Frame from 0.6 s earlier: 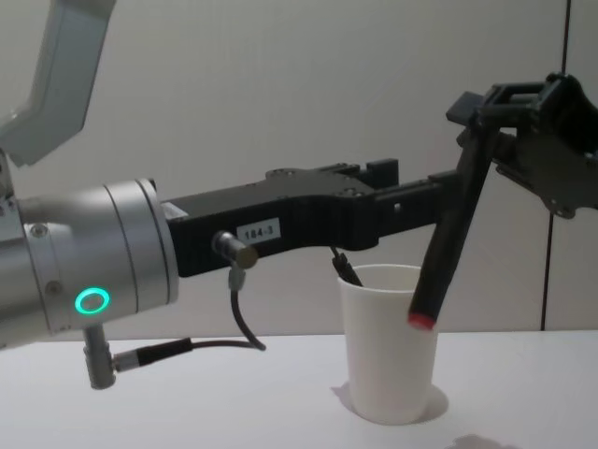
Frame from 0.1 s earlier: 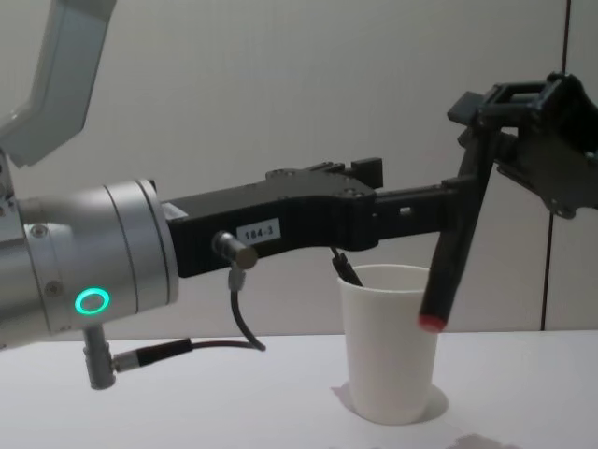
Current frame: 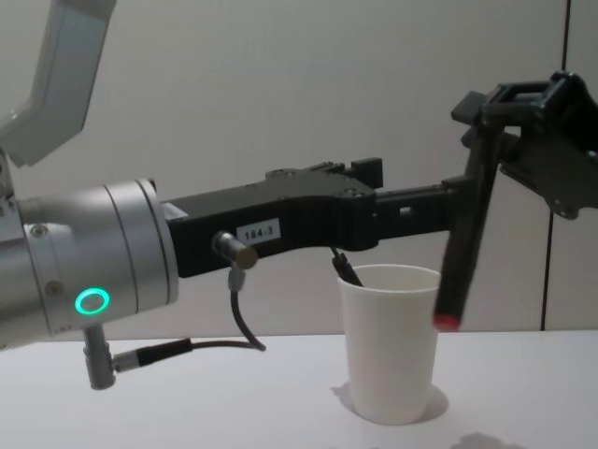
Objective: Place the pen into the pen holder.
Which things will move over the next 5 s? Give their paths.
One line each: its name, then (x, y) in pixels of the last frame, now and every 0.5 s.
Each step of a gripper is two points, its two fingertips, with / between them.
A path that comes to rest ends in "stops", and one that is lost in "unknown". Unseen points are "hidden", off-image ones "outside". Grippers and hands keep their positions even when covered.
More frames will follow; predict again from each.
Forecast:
black marker pen with red ends: (473, 207) (491, 183) (508, 158) (512, 142) (510, 136) (503, 137) (491, 141) (486, 152) (477, 164) (466, 177) (451, 181)
right gripper: (490, 113)/(462, 108) (513, 96)/(487, 91) (534, 76)/(510, 74) (540, 62)/(518, 59) (538, 57)/(520, 53) (529, 57)/(512, 53) (516, 59)/(500, 56) (507, 71)/(493, 67) (495, 86)/(482, 81) (479, 102)/(466, 97) (461, 108)/(450, 103)

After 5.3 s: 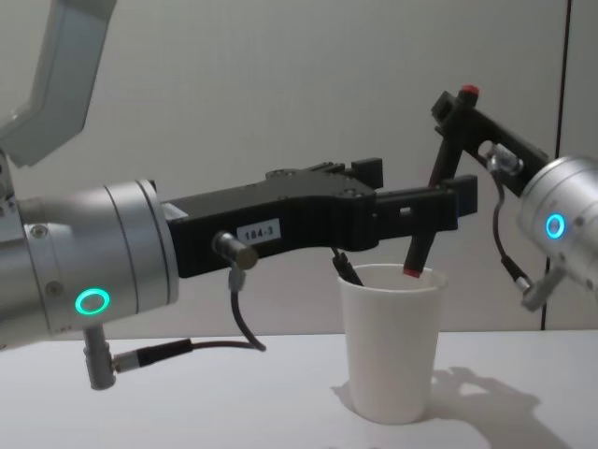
black marker pen with red ends: (442, 181) (424, 288) (397, 306) (374, 312) stops
left gripper: (474, 194)/(379, 173) (474, 194)/(379, 173) (474, 194)/(379, 173) (474, 194)/(379, 173) (474, 194)/(379, 173) (474, 194)/(379, 173) (428, 212)/(337, 188) (380, 220)/(290, 192) (332, 227)/(243, 197) (302, 231)/(214, 199) (301, 231)/(213, 199)
right gripper: (449, 109)/(438, 104) (421, 109)/(420, 102) (399, 100)/(413, 103) (393, 96)/(413, 102) (407, 91)/(427, 98) (435, 86)/(452, 94) (464, 153)/(509, 161) (483, 189)/(543, 189) (502, 225)/(578, 216) (514, 246)/(596, 233) (514, 246)/(596, 233)

